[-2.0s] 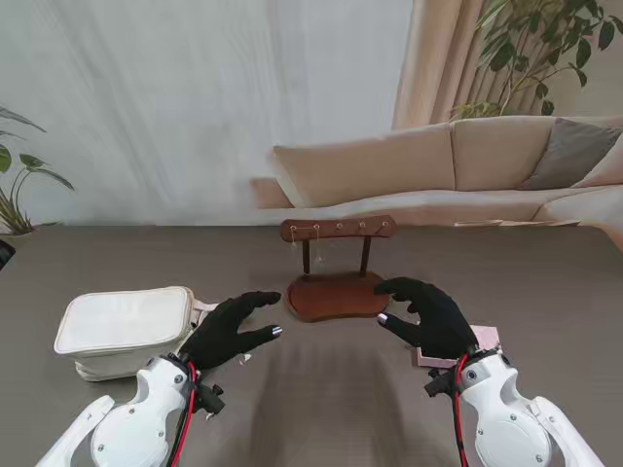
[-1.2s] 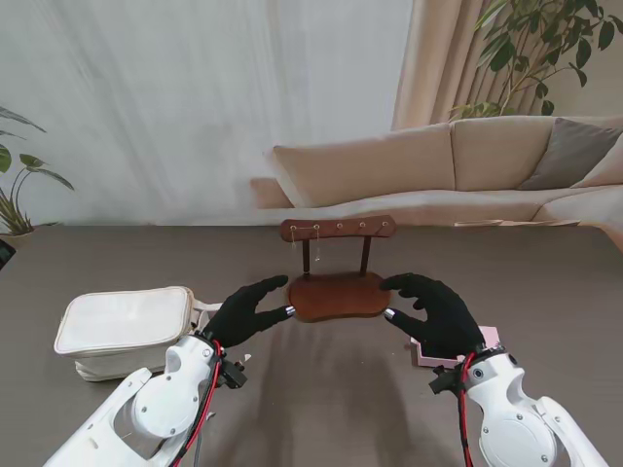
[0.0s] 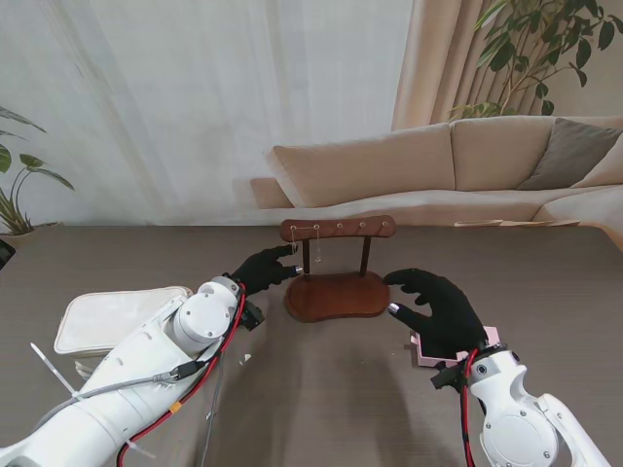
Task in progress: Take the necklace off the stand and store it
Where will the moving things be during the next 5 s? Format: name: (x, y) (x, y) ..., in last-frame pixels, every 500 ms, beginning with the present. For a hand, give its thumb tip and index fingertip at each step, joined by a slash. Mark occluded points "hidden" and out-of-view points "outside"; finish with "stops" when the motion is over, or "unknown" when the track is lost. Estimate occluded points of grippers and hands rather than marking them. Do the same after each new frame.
left hand: (302, 270)/(296, 249) (305, 268)/(303, 246) (303, 266)/(303, 249) (304, 265)/(305, 253) (309, 265)/(311, 260) (306, 259)/(305, 256) (304, 250)/(300, 247) (297, 242)/(294, 238) (296, 235)/(293, 232) (298, 231)/(294, 227) (304, 226)/(300, 222)
right hand: (389, 306)/(384, 280) (388, 307)/(383, 280) (386, 307)/(380, 282) (384, 308)/(378, 282) (383, 308)/(377, 283) (382, 310)/(376, 285) (380, 311)/(374, 286) (378, 313)/(374, 287) stops

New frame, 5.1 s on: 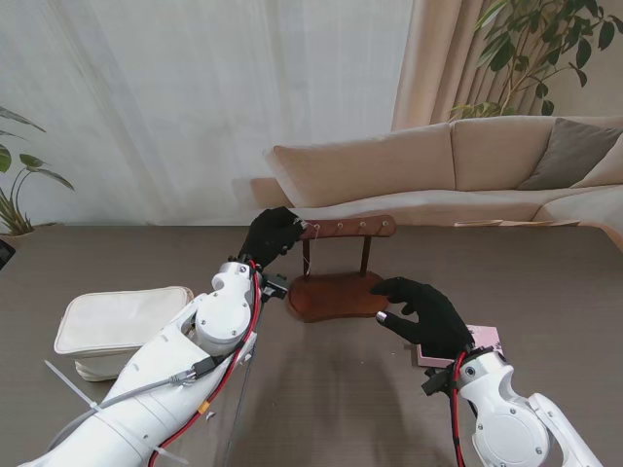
thin pendant necklace: (309, 245) (309, 248) (310, 248) (311, 248) (308, 259) (310, 278) (310, 290) (310, 296) (314, 303) (311, 305) (309, 302)
left hand: (306, 225)/(302, 221) (311, 219)/(307, 215) (318, 216)/(314, 212) (324, 216)/(320, 212) (318, 226)/(313, 222) (319, 241)/(315, 235) (320, 259)/(316, 252) (321, 269)/(317, 263) (322, 272)/(318, 265) stops
right hand: (377, 314)/(370, 290) (377, 315)/(370, 290) (377, 315)/(370, 290) (377, 314)/(370, 290) (383, 316)/(376, 290) (416, 326)/(411, 297) (454, 362)/(450, 311) (473, 387)/(464, 326) (467, 385)/(461, 321) (469, 382)/(462, 320) (464, 378)/(458, 319)

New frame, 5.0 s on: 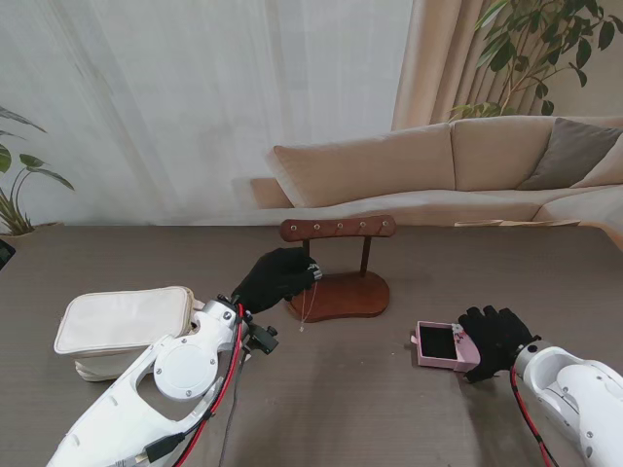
thin pendant necklace: (309, 302) (309, 305) (308, 304) (309, 305) (306, 304) (308, 298) (313, 290) (326, 288) (333, 296) (331, 303) (328, 308)
pink sliding jewelry box: (458, 347) (457, 348) (455, 346) (452, 349) (433, 351) (401, 346) (365, 344) (352, 336) (346, 329) (348, 321) (349, 317)
left hand: (321, 274)/(317, 267) (321, 275)/(317, 268) (320, 275)/(316, 268) (319, 275)/(315, 268) (318, 274)/(314, 266) (321, 267)/(317, 260) (328, 257)/(324, 249) (339, 253)/(335, 244) (346, 260)/(342, 252) (342, 277)/(339, 269) (333, 297)/(331, 288)
right hand: (464, 378)/(458, 319) (460, 377)/(454, 317) (456, 376)/(451, 315) (452, 380)/(447, 318) (436, 382)/(425, 318) (407, 378)/(392, 313) (377, 378)/(357, 311) (361, 371)/(344, 304) (355, 363)/(340, 297) (357, 355)/(342, 288) (358, 350)/(342, 282)

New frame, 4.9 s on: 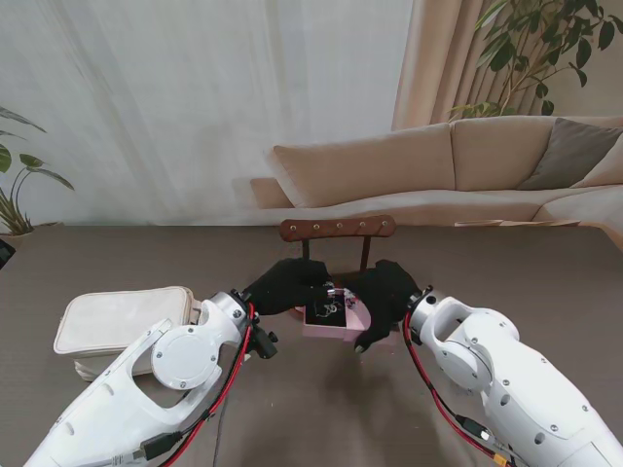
left hand: (335, 294)/(332, 286) (330, 305)/(329, 295) (330, 307)/(330, 295) (327, 307)/(331, 294) (324, 307)/(332, 293) (324, 306)/(331, 293) (325, 305)/(331, 293) (318, 307)/(320, 297) (298, 315)/(294, 306) (313, 317)/(307, 307) (331, 314)/(326, 305)
right hand: (358, 350)/(343, 282) (357, 350)/(341, 281) (357, 351)/(341, 281) (359, 352)/(343, 282) (361, 354)/(344, 283) (362, 354)/(345, 283) (363, 355)/(345, 284) (364, 355)/(345, 284) (365, 355)/(346, 284) (355, 356)/(337, 284) (346, 354)/(328, 283)

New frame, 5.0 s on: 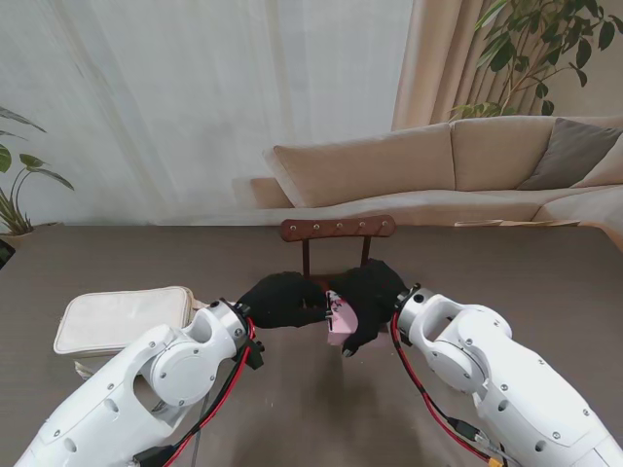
pink sliding jewelry box: (357, 319) (358, 320) (359, 324) (359, 327) (362, 329) (365, 334) stops
left hand: (331, 314)/(326, 305) (333, 311)/(329, 302) (286, 305)/(285, 288) (245, 316)/(247, 289) (197, 330)/(200, 288) (155, 358)/(157, 297) (136, 369)/(139, 301) (131, 372)/(137, 306) (136, 370)/(143, 311) (143, 356)/(149, 315) (149, 349)/(157, 311)
right hand: (346, 354)/(328, 283) (345, 354)/(328, 283) (347, 359)/(330, 288) (346, 362)/(329, 290) (349, 365)/(333, 292) (352, 368)/(337, 296) stops

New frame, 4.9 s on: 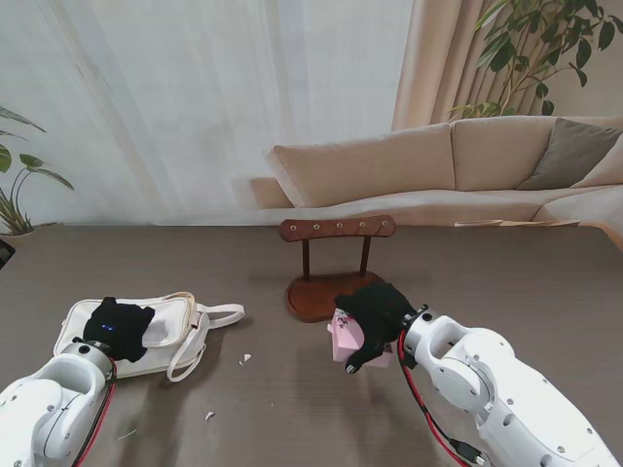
pink sliding jewelry box: (362, 338) (363, 336) (364, 336) (366, 334) (365, 334) (350, 333) (334, 333) (321, 337) (302, 340) (275, 342) (249, 337)
white zippered bag: (133, 337) (147, 340) (168, 344) (200, 346) (210, 346) (211, 345) (210, 342) (208, 340) (202, 335) (201, 332) (201, 325)
left hand: (146, 349)/(154, 311) (163, 348)/(173, 311) (188, 347)/(198, 311) (226, 343)/(236, 308) (237, 338)/(244, 303) (220, 326)/(228, 292) (205, 316)/(212, 284) (196, 310)/(203, 280) (186, 297)/(193, 269) (187, 294)/(189, 266) (188, 288)/(189, 260)
right hand: (349, 371)/(335, 301) (351, 369)/(337, 299) (351, 369)/(339, 299) (354, 366)/(341, 298) (352, 366)/(339, 297) (338, 366)/(323, 296) (323, 368)/(306, 296) (311, 372)/(290, 298) (293, 377)/(267, 301) (269, 380)/(238, 305) (246, 374)/(211, 303)

